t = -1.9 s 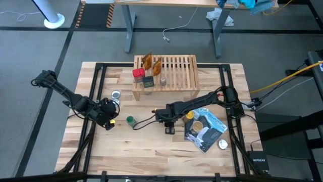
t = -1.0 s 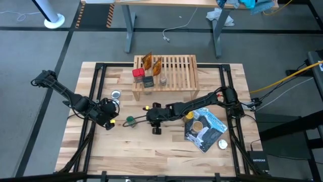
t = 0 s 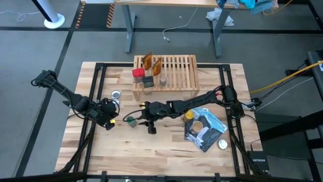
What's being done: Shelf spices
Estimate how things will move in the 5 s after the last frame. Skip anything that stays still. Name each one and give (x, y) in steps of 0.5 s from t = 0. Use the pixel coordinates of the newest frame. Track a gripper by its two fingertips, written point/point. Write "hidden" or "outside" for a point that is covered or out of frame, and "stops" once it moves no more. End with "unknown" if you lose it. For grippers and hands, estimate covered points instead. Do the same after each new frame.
robot's right gripper: (139, 123)/(138, 119) (138, 125)/(137, 114) (136, 126)/(135, 115) (135, 126)/(133, 113) (133, 126)/(131, 114) (133, 127)/(131, 114) (132, 129)/(129, 116) (133, 129)/(130, 117) (133, 128)/(131, 117) (132, 125)/(131, 119) (132, 127)/(131, 120)

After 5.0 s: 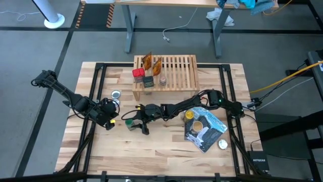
green-capped spice bottle: (131, 124) (131, 126) (132, 126) (132, 125) (132, 122) (135, 113) (138, 104) (146, 93) (160, 79) (170, 67) (174, 66)
robot's right gripper: (132, 127)/(131, 120) (133, 129)/(132, 123) (134, 128)/(133, 121) (134, 127)/(134, 120) (134, 125)/(134, 117) (135, 118)/(135, 111) (140, 106)/(140, 99) (148, 97)/(149, 89) (162, 83)/(164, 74) (170, 72)/(173, 63) (174, 70)/(177, 63)

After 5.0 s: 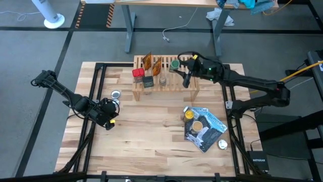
green-capped spice bottle: (174, 66) (172, 65) (170, 67) (167, 68) (165, 70) stops
orange spice packet: (147, 61) (147, 61) (143, 63) (139, 64) (135, 65) stops
orange spice packet: (157, 67) (157, 67) (154, 67) (151, 67) (148, 67) stops
robot's right gripper: (174, 70)/(177, 63) (172, 69)/(174, 62) (169, 70)/(172, 64) (169, 70)/(172, 63) (170, 71)/(173, 64) (170, 71)/(173, 63) (168, 70)/(171, 62) (169, 70)/(172, 62) (169, 71)/(172, 64) (170, 74)/(172, 67) (172, 67)/(175, 60)

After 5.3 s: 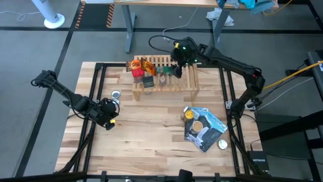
green-capped spice bottle: (165, 70) (165, 70) (164, 70) (163, 69) (163, 69) (165, 69) (161, 63) (156, 59) (155, 61) (155, 59) (165, 58)
robot's right gripper: (169, 68)/(171, 61) (170, 73)/(172, 65) (169, 75)/(171, 67) (168, 75)/(169, 69) (167, 74)/(169, 69) (169, 76)/(171, 70) (166, 70)/(167, 64) (159, 65)/(161, 59) (156, 66)/(157, 60) (155, 65)/(156, 59) (167, 61)/(168, 54)

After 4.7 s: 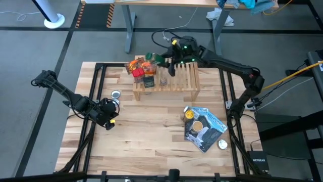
green-capped spice bottle: (155, 59) (171, 57) (172, 62) (174, 67) (173, 70) stops
robot's left gripper: (119, 114)/(119, 115) (119, 114)/(119, 115) (119, 114)/(119, 115) (119, 114)/(119, 115) (119, 114)/(119, 115) (119, 114)/(119, 115) (119, 114)/(119, 114) (125, 112)/(125, 112) (133, 98)/(133, 98) (141, 86)/(141, 86) (156, 76)/(156, 76)
robot's right gripper: (158, 64)/(159, 58) (172, 63)/(173, 56) (172, 67)/(174, 60) (175, 72)/(177, 66) (173, 76)/(175, 70) stops

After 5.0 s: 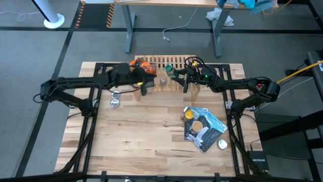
robot's left gripper: (156, 76)/(156, 76) (159, 67)/(159, 67) (161, 69)/(161, 69) (161, 67)/(161, 68) (163, 66)/(165, 71) (165, 65)/(167, 70) (172, 67)/(173, 72) (175, 69)/(176, 74) (173, 71)/(174, 76) (173, 71)/(174, 76) (170, 66)/(171, 72)

